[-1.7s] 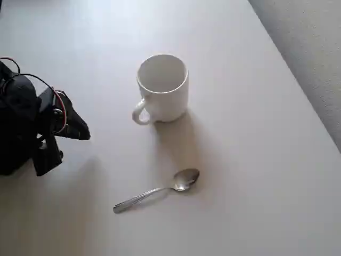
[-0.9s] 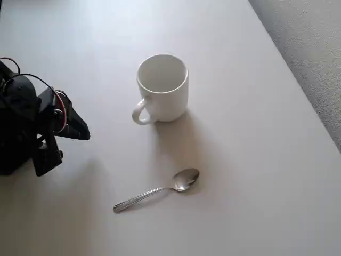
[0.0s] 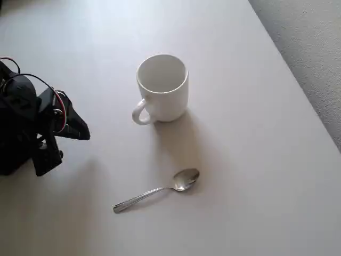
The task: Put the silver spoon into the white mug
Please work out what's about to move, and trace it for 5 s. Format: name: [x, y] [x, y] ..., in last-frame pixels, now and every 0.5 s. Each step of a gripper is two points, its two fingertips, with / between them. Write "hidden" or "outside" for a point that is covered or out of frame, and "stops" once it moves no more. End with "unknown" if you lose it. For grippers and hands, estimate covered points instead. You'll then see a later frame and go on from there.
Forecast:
silver spoon: [158, 190] [158, 190] [158, 190] [158, 190] [158, 190] [158, 189] [157, 186] [159, 178] [164, 137] [167, 90] [164, 84]
black robot gripper: [88, 139]/[90, 137] [110, 134]/[112, 132] [132, 130]/[135, 127] [170, 192]/[173, 189] [167, 206]/[173, 200] [163, 197]/[174, 185] [163, 190]/[170, 183] [164, 181]/[168, 178] [165, 138]/[170, 135] [167, 88]/[172, 86] [163, 82]/[168, 81]

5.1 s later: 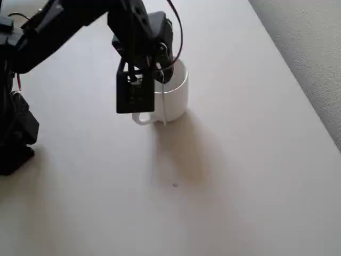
silver spoon: [163, 84] [162, 86] [161, 88] [160, 93] [157, 96] stops
black robot gripper: [162, 83]/[167, 82] [161, 85]/[165, 84] [160, 87]/[165, 86] [162, 88]/[175, 88] [161, 78]/[176, 76] [110, 47]/[121, 44] [55, 56]/[66, 47] [87, 132]/[93, 127] [86, 136]/[88, 133] stops

